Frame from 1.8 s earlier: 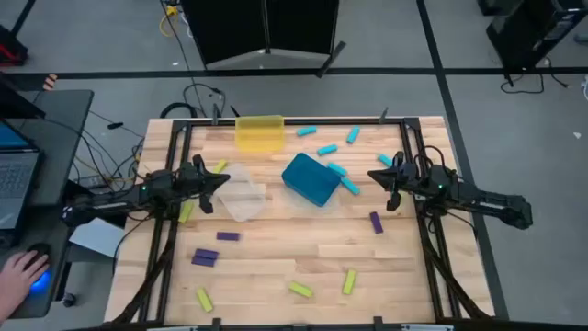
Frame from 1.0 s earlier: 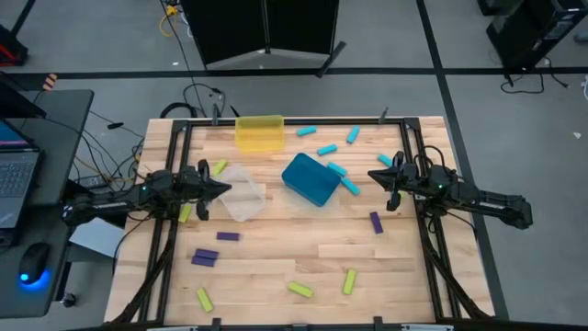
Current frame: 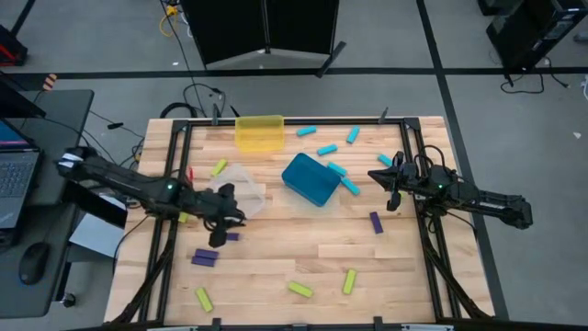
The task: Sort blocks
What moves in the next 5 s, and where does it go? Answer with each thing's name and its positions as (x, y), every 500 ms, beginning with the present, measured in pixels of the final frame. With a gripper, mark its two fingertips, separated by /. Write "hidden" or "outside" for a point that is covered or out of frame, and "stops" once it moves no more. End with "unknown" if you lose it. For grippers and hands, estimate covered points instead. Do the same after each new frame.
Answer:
purple block: (228, 236) (228, 236) (228, 236) (228, 236) (228, 236) (228, 236) hidden (231, 231) (232, 222) (233, 207) (235, 192)
robot's left gripper: (246, 221)/(245, 227) (225, 231)/(225, 244) (224, 229)/(224, 244) (226, 230)/(225, 245) (225, 232)/(225, 245) (226, 234)/(226, 241) (228, 235)/(228, 241) (224, 237)/(223, 244) (229, 198)/(230, 205) (230, 186)/(233, 191) (231, 185)/(235, 191)

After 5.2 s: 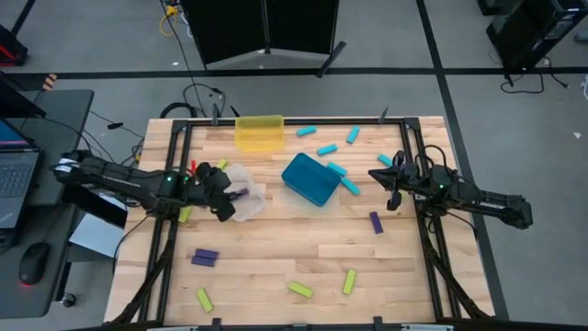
cyan cylinder block: (350, 186) (350, 186) (350, 186) (350, 186) (350, 186) (350, 186) (350, 186) (350, 186) (349, 186) (349, 177) (341, 168)
robot's left gripper: (230, 184)/(235, 193) (211, 178)/(217, 185) (202, 188)/(206, 197) stops
robot's right gripper: (368, 172)/(369, 171) (368, 172)/(369, 171) (368, 172)/(369, 171) (367, 177)/(367, 176) (358, 182)/(360, 173) (352, 186)/(357, 176) (350, 190)/(355, 180) (347, 193)/(352, 183) (347, 192)/(350, 187) (349, 180)/(352, 175) (333, 168)/(336, 162)

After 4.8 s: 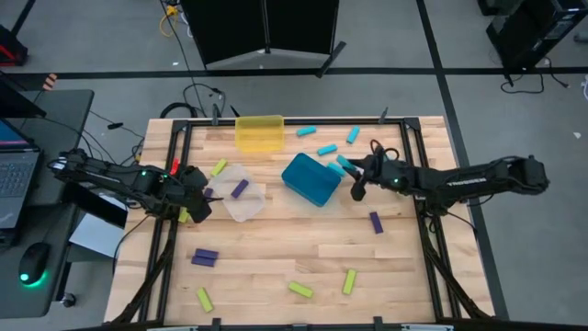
cyan cylinder block: (346, 165) (332, 173) (317, 182) (309, 188) stops
robot's left gripper: (204, 189)/(210, 197) (205, 188)/(210, 197) (205, 188)/(210, 197) (205, 188)/(210, 197) (219, 202)/(220, 212) (222, 250)/(221, 255) (209, 281)/(211, 284) (207, 317)/(211, 318) (186, 304)/(195, 306) (192, 303)/(207, 305) (196, 300)/(210, 305)
robot's right gripper: (342, 167)/(345, 161) (317, 175)/(319, 168) (311, 184)/(314, 175) (308, 172)/(312, 161) (309, 179)/(311, 167) (309, 178)/(312, 166) (309, 176)/(311, 163) (308, 173)/(310, 160) stops

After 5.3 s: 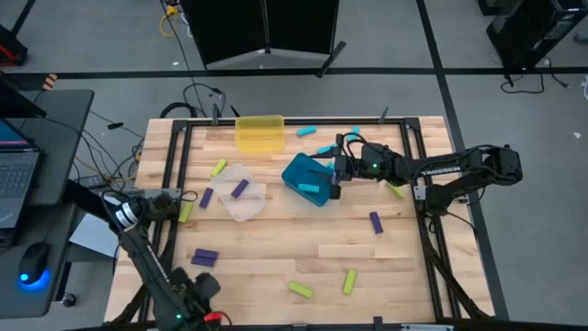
robot's left gripper: (193, 290)/(200, 302) (197, 276)/(192, 290) (198, 284)/(193, 297) (199, 284)/(193, 298) (208, 294)/(197, 305) (209, 293)/(198, 305) (210, 294)/(198, 306) (210, 296)/(199, 307) (209, 297)/(203, 303) (209, 297)/(205, 302) (213, 291)/(208, 297)
robot's right gripper: (307, 170)/(308, 157) (307, 172)/(308, 160) (306, 177)/(308, 166) (307, 183)/(309, 171) stops

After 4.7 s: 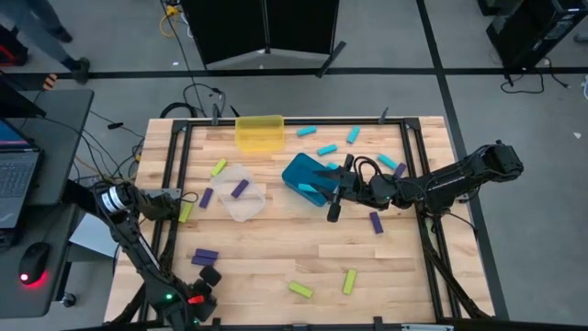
lime green block: hidden hidden hidden hidden (254, 186) hidden hidden hidden (260, 124) (257, 120) (263, 129)
robot's left gripper: (210, 293)/(205, 299) (216, 286)/(212, 292) (224, 270)/(221, 276) (240, 225)/(239, 232) (257, 168)/(259, 175) (262, 127)/(265, 133) (263, 118)/(266, 124) (264, 126)/(267, 132) (256, 121)/(259, 126) (257, 115)/(261, 122) (255, 116)/(261, 125)
robot's right gripper: (309, 183)/(313, 172) (309, 184)/(313, 173) (309, 184)/(313, 173) (309, 184)/(313, 173) (309, 183)/(313, 171) (309, 178)/(313, 167) (318, 163)/(323, 152) (331, 136)/(338, 126) (332, 134)/(338, 124) (331, 136)/(337, 126) (337, 150)/(342, 141)

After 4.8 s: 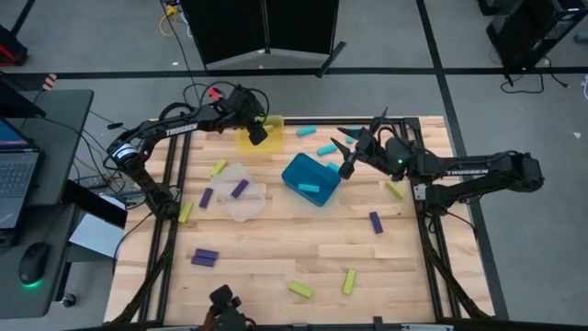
purple block: (376, 222) (376, 222) (376, 222) hidden hidden hidden hidden hidden (352, 194) (319, 176) (286, 179)
robot's left gripper: (256, 115)/(262, 123) (257, 114)/(263, 122) (261, 107)/(268, 116) (264, 105)/(271, 113) (264, 105)/(271, 113) (264, 105)/(271, 113) (267, 98)/(274, 106) (268, 88)/(276, 96) (260, 75)/(269, 83) (233, 71)/(243, 80) (212, 84)/(222, 92)
robot's right gripper: (331, 139)/(337, 130) (354, 186)/(357, 177) (372, 215)/(379, 203) (371, 222)/(382, 212) (369, 228)/(381, 220) (374, 226)/(380, 222) (374, 224)/(379, 221) (370, 218)/(375, 214) (347, 192)/(350, 187) (316, 176)/(318, 171) (277, 177)/(277, 170)

